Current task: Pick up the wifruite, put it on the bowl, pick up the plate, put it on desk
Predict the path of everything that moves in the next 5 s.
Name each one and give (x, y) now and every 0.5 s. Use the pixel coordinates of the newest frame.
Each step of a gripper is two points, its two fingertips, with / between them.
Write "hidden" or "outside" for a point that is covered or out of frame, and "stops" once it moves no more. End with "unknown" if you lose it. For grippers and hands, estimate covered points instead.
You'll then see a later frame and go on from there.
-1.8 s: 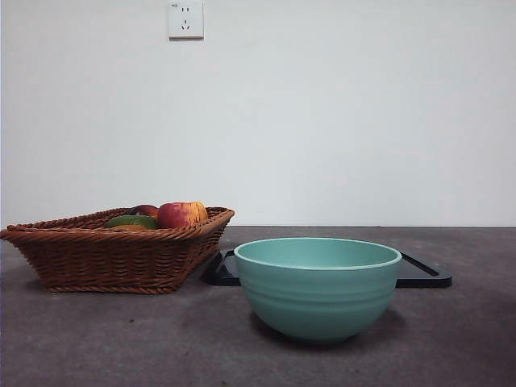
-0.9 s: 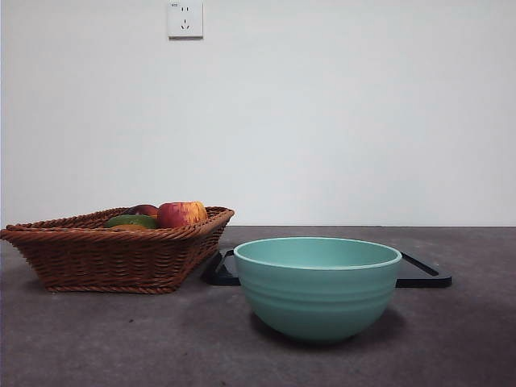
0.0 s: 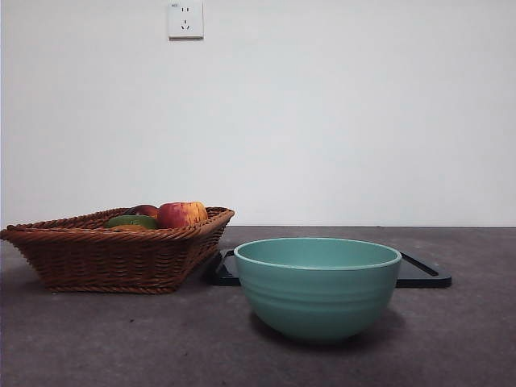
brown kiwifruit: (127, 247) (127, 247) (127, 247) (127, 247) (127, 247) (127, 247) (127, 247) (127, 247) (127, 247) (160, 142) (247, 132)
left gripper: outside outside outside outside outside outside (72, 177)/(133, 154) (92, 229)/(151, 217) (104, 253)/(151, 248) (135, 142)/(188, 138) (216, 133)/(283, 122)
right gripper: outside outside outside outside (481, 0)/(489, 1) (473, 0)/(488, 4) (466, 0)/(487, 7) stops

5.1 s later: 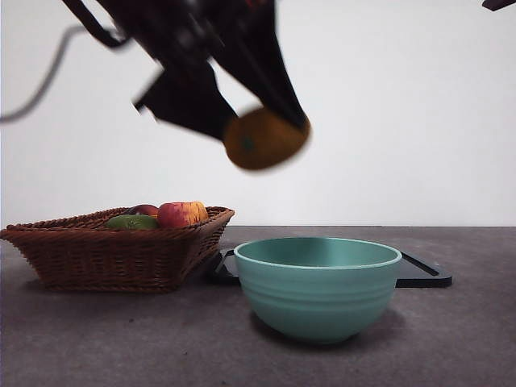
brown kiwifruit: (267, 138) (298, 225) (320, 282) (322, 283) (322, 283) (322, 283) (322, 283) (322, 283) (313, 275) (308, 184) (314, 206)
teal ribbed bowl: (318, 288) (316, 288) (315, 289) (316, 289) (316, 289) (316, 289) (316, 289) (316, 289) (308, 283) (303, 195) (312, 211)
left gripper: (235, 139)/(305, 127) (273, 216)/(335, 214) (300, 248)/(358, 246) (229, 90)/(279, 64) outside outside outside outside outside outside outside
right gripper: (466, 0)/(487, 8) (466, 0)/(487, 8) (466, 0)/(487, 8) (467, 0)/(489, 10) (468, 0)/(490, 11) (464, 17)/(495, 33) (418, 167)/(464, 198) (377, 229)/(409, 241) (357, 263)/(372, 266) (349, 183)/(358, 186) (351, 201)/(356, 203)

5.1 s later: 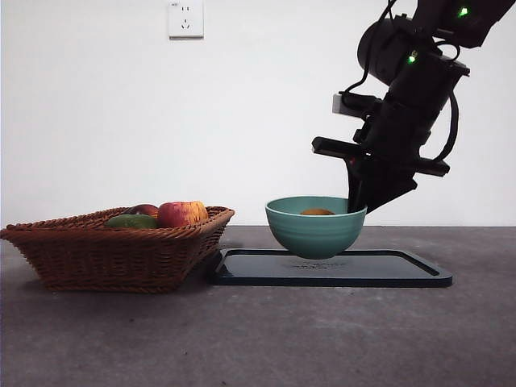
teal ribbed bowl: (316, 227) (317, 244) stops
left gripper: outside outside outside outside outside outside (202, 14)/(246, 0) (259, 80)/(302, 62) (301, 177)/(342, 165) (305, 230)/(345, 227) (299, 234)/(337, 233)
right gripper: (352, 217)/(356, 219) (342, 229)/(367, 232) (360, 89)/(388, 100) outside outside outside outside outside outside outside outside

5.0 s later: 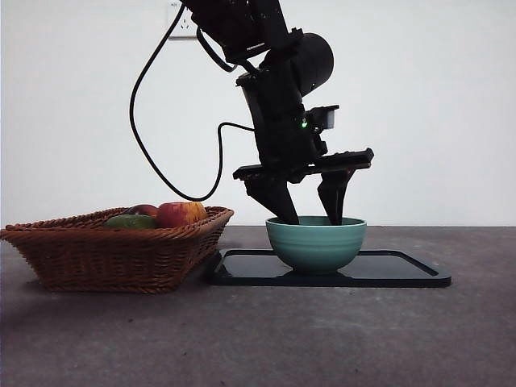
brown kiwifruit: hidden (316, 236) (314, 163) (287, 71) hidden hidden (103, 170) (112, 230) (119, 243) stops
left gripper: (299, 233)/(337, 233) (297, 244)/(336, 240) (296, 167)/(340, 168) (270, 73)/(316, 76) outside outside (85, 169)/(140, 178) (95, 239)/(144, 243) (99, 243)/(149, 240) (95, 181)/(148, 160) (87, 87)/(134, 33)

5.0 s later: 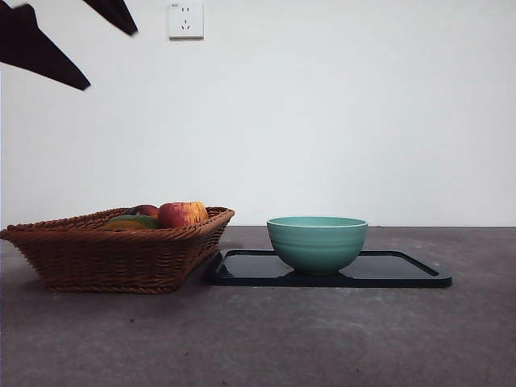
teal ribbed bowl: (318, 244) (318, 244) (318, 244) (318, 244) (316, 242) (317, 214) (344, 115) (365, 167) (342, 253) (333, 288) (333, 289)
left gripper: (87, 87)/(135, 33) (74, 81)/(115, 21) (76, 81)/(116, 20) (75, 81)/(115, 21) (73, 83)/(113, 22) (69, 85)/(110, 23) stops
right gripper: outside outside (414, 75)/(461, 103) (356, 179)/(398, 192) (341, 227)/(366, 232) (355, 200)/(361, 202) (389, 96)/(397, 100) (410, 136)/(421, 141) (382, 220)/(392, 225) (365, 211)/(390, 217) (393, 79)/(425, 104)

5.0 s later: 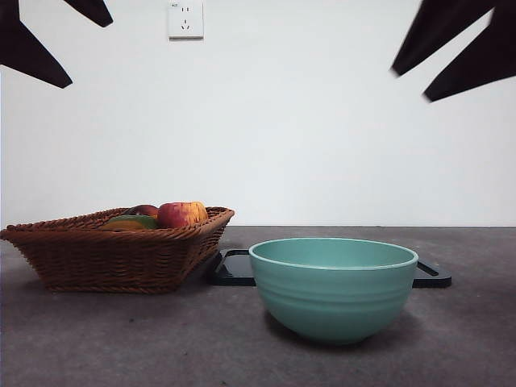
left gripper: (69, 85)/(109, 23) (70, 83)/(108, 26) (84, 60)/(90, 53) outside outside outside outside outside outside outside outside
right gripper: (395, 73)/(427, 98) (458, 66)/(488, 97) (471, 79)/(481, 88) (471, 79)/(481, 88) (471, 79)/(481, 88) (470, 78)/(480, 87) (470, 78)/(480, 87) (475, 68)/(484, 76) (491, 32)/(499, 40) outside outside

